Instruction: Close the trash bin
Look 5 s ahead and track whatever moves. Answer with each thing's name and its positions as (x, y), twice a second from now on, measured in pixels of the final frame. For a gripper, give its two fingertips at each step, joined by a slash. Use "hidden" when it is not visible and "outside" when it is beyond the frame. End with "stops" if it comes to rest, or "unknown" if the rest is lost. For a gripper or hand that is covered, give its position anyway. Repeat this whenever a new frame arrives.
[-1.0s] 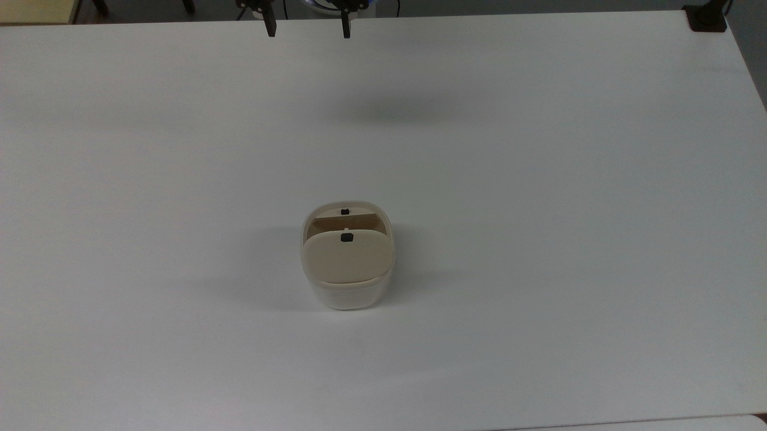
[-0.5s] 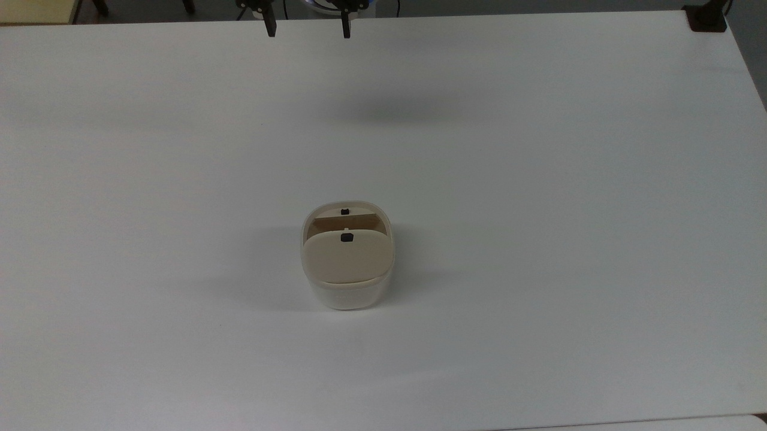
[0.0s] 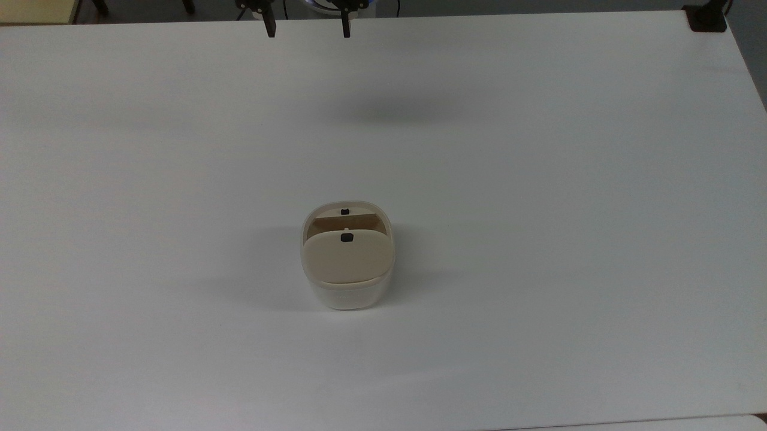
gripper: (277, 34)/(344, 34) (281, 42)/(331, 41) (318, 115)/(319, 115) (328, 181)/(328, 181) (351, 230)/(352, 231) (347, 255)/(347, 255) (344, 251)/(344, 251) (345, 241)/(345, 241) (347, 225)/(348, 225) stops

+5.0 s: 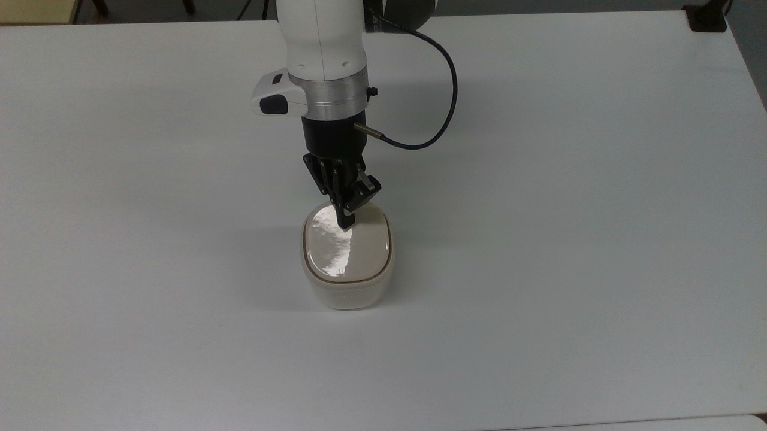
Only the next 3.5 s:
gripper: (348, 223)/(349, 223) (346, 219)/(346, 220) (345, 220)/(346, 220) (343, 219)/(344, 219) (330, 168)/(330, 169) (314, 66)/(336, 76) (296, 13)/(355, 34) (264, 17)/(330, 25)

